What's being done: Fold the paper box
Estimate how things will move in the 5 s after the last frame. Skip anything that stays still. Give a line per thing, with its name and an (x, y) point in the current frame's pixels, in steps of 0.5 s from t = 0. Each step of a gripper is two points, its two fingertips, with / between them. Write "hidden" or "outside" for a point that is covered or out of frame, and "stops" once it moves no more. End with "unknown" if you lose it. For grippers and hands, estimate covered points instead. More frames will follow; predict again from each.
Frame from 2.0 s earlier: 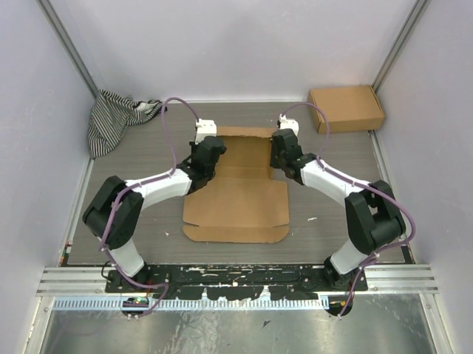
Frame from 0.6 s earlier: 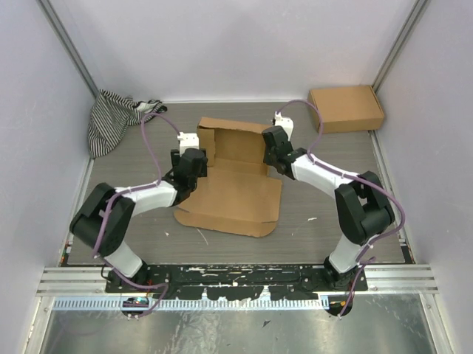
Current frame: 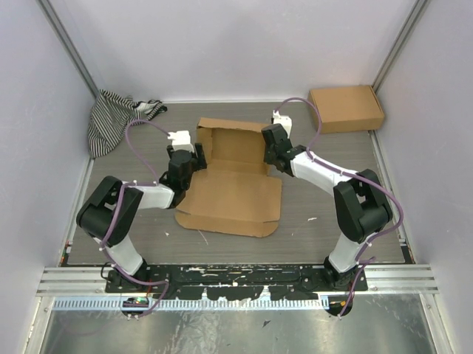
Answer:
brown cardboard box: (231, 179) (231, 179) (230, 181) (229, 183) (224, 182) (217, 181) (217, 179) (221, 177) stops
robot's left gripper: (185, 152)/(201, 151) (195, 147)/(201, 146) (199, 144)/(199, 144) (195, 144)/(195, 144) (177, 149)/(194, 147) (158, 159)/(176, 155) (158, 171)/(176, 168) (157, 174)/(175, 171) (163, 179)/(181, 177) (166, 179)/(183, 177) (167, 179)/(184, 177)
robot's right gripper: (271, 156)/(272, 156) (270, 156)/(271, 156) (270, 155)/(271, 155) (268, 157)/(269, 158) (265, 159)/(266, 159) (259, 161)/(262, 162) (257, 155)/(269, 158) (248, 133)/(259, 130) (254, 125)/(265, 121) (252, 119)/(263, 114) (252, 129)/(260, 125)

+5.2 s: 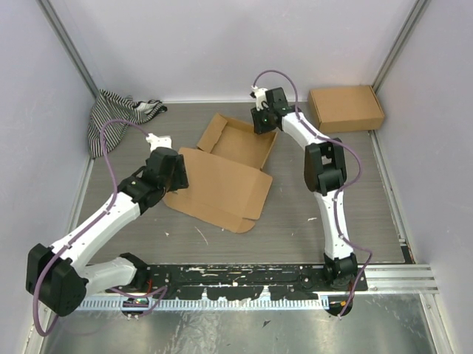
brown cardboard box: (222, 175) (215, 154) (201, 163) (191, 171) (199, 170) (217, 169) (222, 167) stops
robot's left gripper: (168, 179)/(184, 177) (166, 176)/(182, 173) (160, 186)/(176, 182) (158, 194)/(175, 190) (160, 197)/(177, 194) (157, 195)/(175, 192) (162, 190)/(184, 187) (170, 165)/(170, 165) (158, 163)/(172, 153) (165, 155)/(177, 146) (172, 153)/(181, 146)
robot's right gripper: (255, 132)/(260, 130) (262, 170)/(266, 170) (227, 179)/(247, 174) (222, 182)/(236, 179) (233, 188)/(233, 188) (255, 190)/(255, 190) (256, 189)/(270, 188) (268, 150)/(268, 150) (269, 146)/(284, 151) (261, 149)/(276, 155) (262, 144)/(266, 145)

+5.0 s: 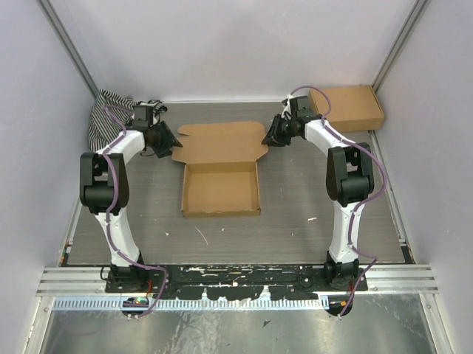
brown cardboard box: (221, 167) (223, 167) (227, 165) (228, 167) (226, 157) (228, 153) (228, 151) (228, 150) (222, 150) (223, 149) (220, 151)
robot's left gripper: (173, 152)/(181, 146) (180, 143)/(188, 137) (189, 141)/(191, 140) (188, 145)/(188, 145) (185, 140)/(185, 140) (185, 137)/(185, 137) (185, 136)/(185, 136) (186, 135)/(186, 135) (177, 129)/(189, 131) (165, 105)/(180, 105) (164, 124)/(179, 123)
robot's right gripper: (262, 143)/(265, 145) (263, 144)/(265, 145) (265, 141)/(265, 141) (265, 142)/(269, 143) (264, 137)/(270, 138) (265, 132)/(271, 133) (266, 115)/(272, 115) (268, 119)/(272, 119) (268, 124)/(268, 124) stops

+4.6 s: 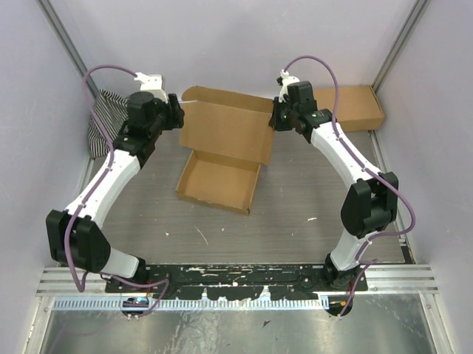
brown cardboard box: (223, 148) (219, 153) (217, 157) (214, 160) (211, 166) (216, 169) (222, 170) (224, 167) (225, 167) (227, 169) (230, 155)
robot's left gripper: (168, 112)/(183, 111) (163, 124)/(178, 123) (160, 127)/(178, 125) (155, 132)/(175, 131) (147, 123)/(168, 121) (150, 132)/(170, 131) (164, 137)/(180, 137) (178, 128)/(179, 128) (168, 128)/(184, 129) (179, 138)/(183, 139) (187, 127)/(187, 127)
robot's right gripper: (271, 123)/(272, 123) (265, 126)/(266, 126) (261, 129)/(262, 129) (259, 130)/(259, 130) (255, 137)/(256, 136) (258, 136)/(259, 136) (265, 137)/(265, 137) (262, 128)/(262, 128) (261, 129)/(262, 129) (265, 130)/(265, 130) (266, 122)/(267, 122)

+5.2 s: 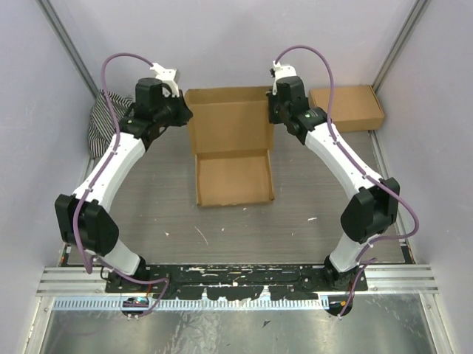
brown cardboard box: (231, 145) (235, 154) (236, 165) (234, 177) (231, 188) (228, 196) (226, 198) (227, 187) (226, 178) (224, 170) (227, 180)
robot's left gripper: (191, 114)/(192, 114) (195, 125)/(198, 124) (196, 141)/(199, 141) (191, 153)/(193, 153) (185, 167)/(188, 167) (174, 181)/(181, 181) (177, 184)/(184, 183) (182, 175)/(182, 175) (191, 154)/(191, 154) (191, 153)/(191, 153) (176, 165)/(182, 165)
robot's right gripper: (271, 112)/(272, 112) (273, 123)/(273, 123) (275, 136)/(275, 136) (272, 151)/(273, 151) (272, 168)/(283, 168) (280, 183)/(296, 182) (273, 184)/(291, 182) (274, 177)/(274, 177) (265, 150)/(265, 150) (261, 150)/(262, 150) (261, 167)/(268, 167)

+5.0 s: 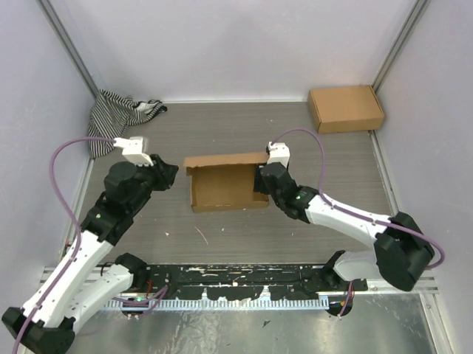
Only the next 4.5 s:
brown cardboard box: (228, 181) (230, 186) (231, 187) (230, 188) (231, 174) (234, 168) stops
robot's left gripper: (171, 166)/(177, 166) (166, 172)/(176, 171) (184, 181)/(197, 180) (187, 190)/(200, 189) (195, 173)/(207, 172) (183, 152)/(200, 149) (176, 184)/(193, 181) (188, 184)/(204, 182) (195, 189)/(210, 188) (201, 191)/(208, 191)
robot's right gripper: (256, 177)/(271, 176) (266, 175)/(289, 171) (261, 175)/(281, 174) (254, 185)/(271, 185) (252, 170)/(267, 171) (260, 143)/(282, 146) (266, 184)/(287, 186) (262, 180)/(282, 181) (258, 186)/(277, 185) (259, 188)/(274, 187)

